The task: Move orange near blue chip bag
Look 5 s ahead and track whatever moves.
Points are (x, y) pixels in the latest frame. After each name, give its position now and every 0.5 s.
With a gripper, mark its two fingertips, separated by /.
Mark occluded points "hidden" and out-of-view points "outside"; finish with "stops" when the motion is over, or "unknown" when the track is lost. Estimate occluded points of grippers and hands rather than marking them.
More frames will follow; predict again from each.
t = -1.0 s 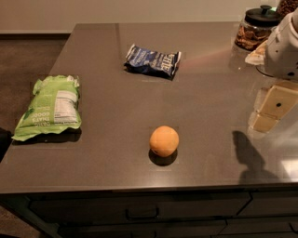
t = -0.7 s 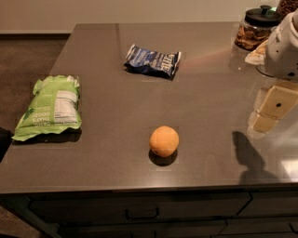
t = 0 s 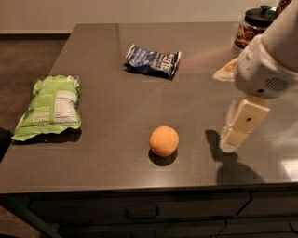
orange: (164, 141) (164, 141) (164, 141) (164, 141) (164, 141) (167, 128) (172, 111) (176, 89) (176, 75) (177, 73) (179, 74)
robot gripper: (226, 148)/(215, 77) (198, 155)/(190, 89) (173, 163)/(169, 100) (162, 168)/(160, 106) (155, 162)/(154, 114) (156, 144)/(156, 114) (161, 124)/(163, 99) (163, 100)/(169, 79) (162, 82)/(170, 64) (163, 79)/(172, 62) (165, 80)/(174, 63)

